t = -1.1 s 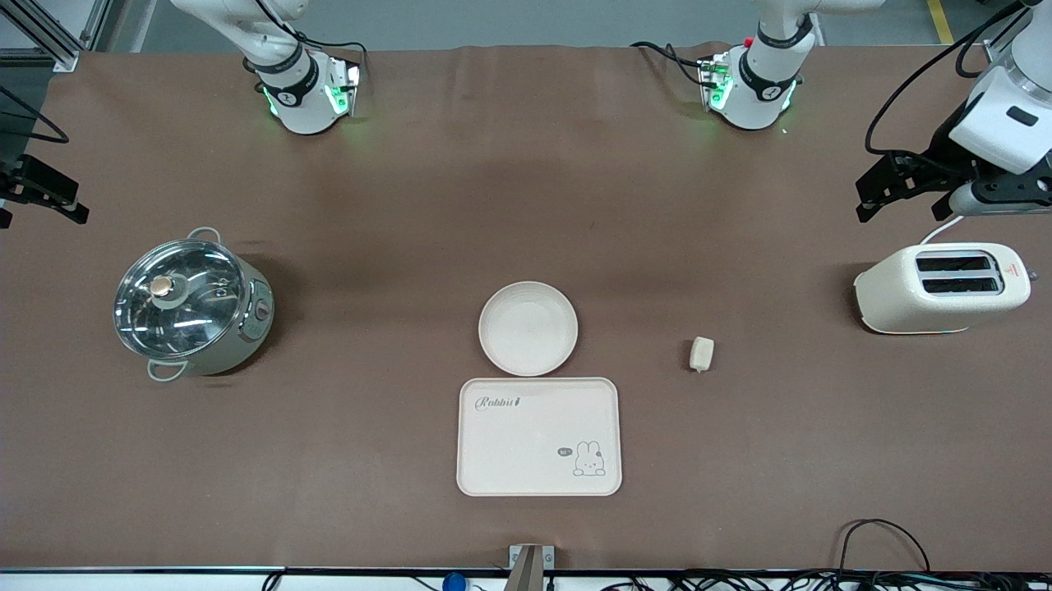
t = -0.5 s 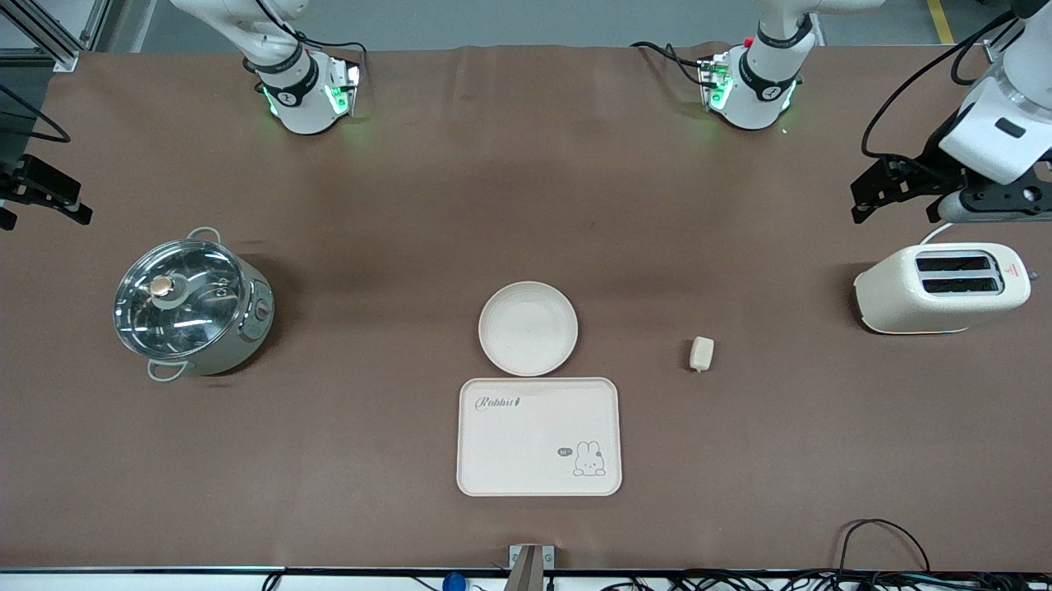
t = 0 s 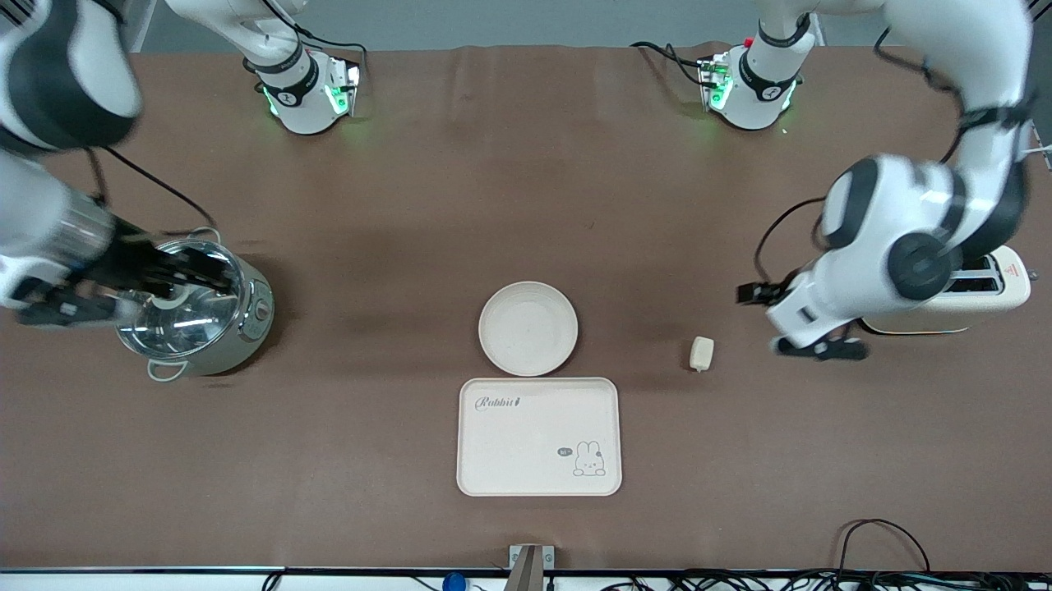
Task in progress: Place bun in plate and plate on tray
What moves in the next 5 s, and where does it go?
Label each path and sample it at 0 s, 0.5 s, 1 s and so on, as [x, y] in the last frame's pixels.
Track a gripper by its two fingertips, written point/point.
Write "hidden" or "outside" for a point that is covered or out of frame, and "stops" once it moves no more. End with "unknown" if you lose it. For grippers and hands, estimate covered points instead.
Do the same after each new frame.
small white bun: [702, 353] hidden hidden hidden hidden hidden hidden [550, 335] [563, 382] [552, 423] [543, 416]
round cream plate: [528, 328] [528, 328] [528, 328] [528, 328] [528, 328] [531, 331] [535, 335] [541, 345] [553, 391] [541, 430] [533, 423]
robot's left gripper: [747, 299]/[799, 302] [684, 345]/[728, 353] [687, 350]/[712, 354] [664, 352]/[670, 352] [575, 325]/[579, 324] [522, 331]/[548, 323] [561, 346]/[604, 340] [705, 357]/[760, 361] [866, 284]/[936, 289] [870, 227]/[945, 232] [826, 216]/[900, 223]
robot's right gripper: [172, 293]/[227, 288] [325, 333]/[369, 333] [417, 323]/[457, 324] [461, 329]/[499, 333] [480, 339]/[499, 341] [487, 342]/[493, 342] [486, 343]/[493, 343] [492, 344]/[496, 345] [502, 395]/[506, 395] [493, 428]/[497, 429] [485, 421]/[488, 421]

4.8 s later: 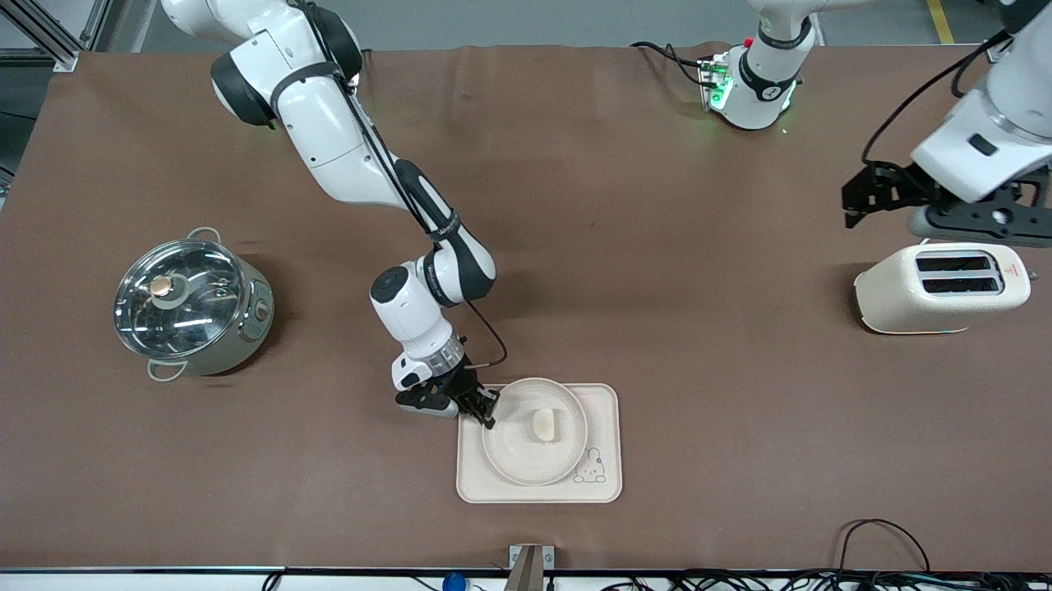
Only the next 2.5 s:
cream tray with rabbit print: [539, 443] [537, 427] stops
robot's left gripper: [848, 222]/[922, 230] [846, 215]/[920, 220] [856, 226]/[931, 230] [905, 237]/[973, 237] [880, 233]/[953, 236] [885, 234]/[958, 236]
robot's right gripper: [488, 427]/[490, 427] [486, 408]/[488, 408] [480, 398]/[498, 401] [442, 386]/[479, 394] [311, 347]/[360, 356] [120, 275]/[179, 280]

